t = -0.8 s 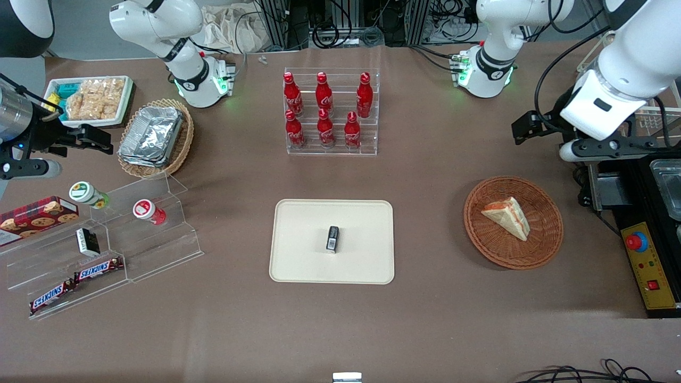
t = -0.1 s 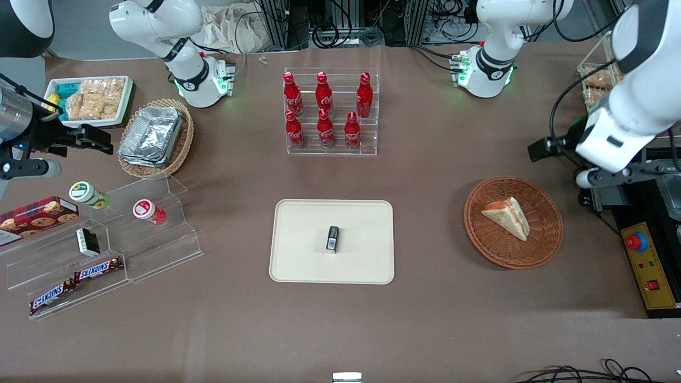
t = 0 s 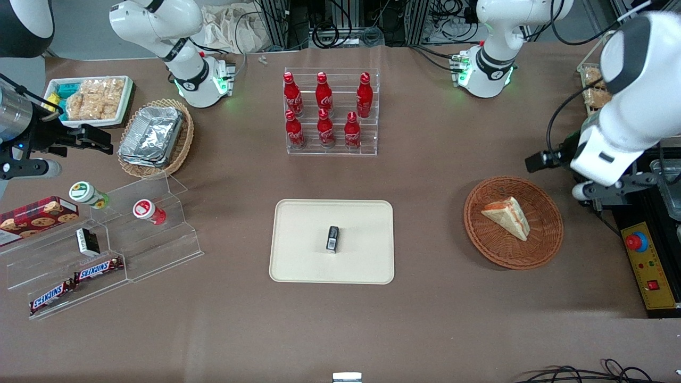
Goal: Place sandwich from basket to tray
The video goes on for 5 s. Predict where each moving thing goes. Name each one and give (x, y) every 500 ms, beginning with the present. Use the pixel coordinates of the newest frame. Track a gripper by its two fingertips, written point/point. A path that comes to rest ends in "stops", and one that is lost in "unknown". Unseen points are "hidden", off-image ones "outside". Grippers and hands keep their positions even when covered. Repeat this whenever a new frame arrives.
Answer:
triangular wrapped sandwich: (508, 217) (508, 217) (508, 217) (502, 209) (476, 204) (413, 214) (383, 231) (379, 237) stops
gripper: (531, 174)/(570, 166) (512, 205)/(537, 188) (501, 226)/(518, 205) (508, 225)/(517, 215) (476, 193)/(483, 191) (396, 202)/(402, 202) (381, 224)/(387, 224) (375, 228)/(387, 228) (366, 228)/(394, 228) (394, 225)/(427, 222) (457, 193)/(495, 192)

